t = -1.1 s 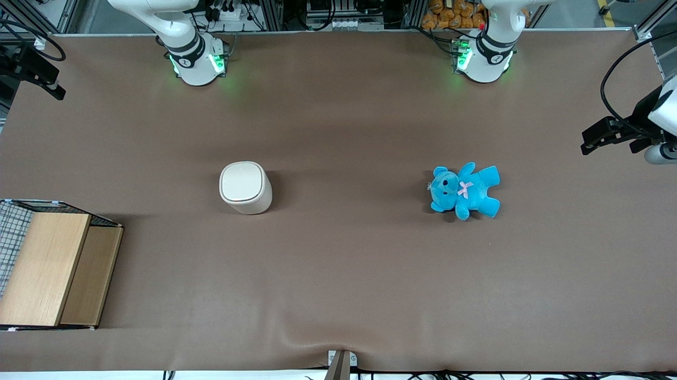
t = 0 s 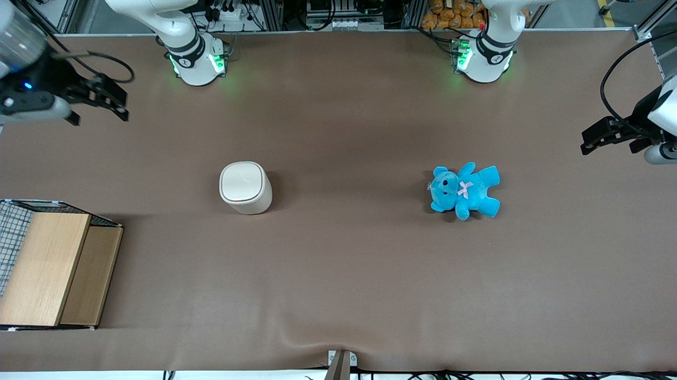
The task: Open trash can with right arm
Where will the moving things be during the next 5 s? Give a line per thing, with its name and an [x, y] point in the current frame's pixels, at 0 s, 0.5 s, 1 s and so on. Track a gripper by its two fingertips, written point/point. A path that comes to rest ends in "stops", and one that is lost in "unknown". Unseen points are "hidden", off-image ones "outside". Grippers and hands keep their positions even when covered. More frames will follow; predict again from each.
gripper: [85, 124]/[129, 119] [167, 157]/[181, 156] [205, 172]/[205, 172] [220, 178]/[220, 178] [224, 183]/[224, 183] [225, 185]/[225, 185] [205, 176]/[221, 176] [162, 159]/[203, 158] [98, 141]/[142, 141] [41, 119]/[89, 120] [32, 115]/[79, 115]

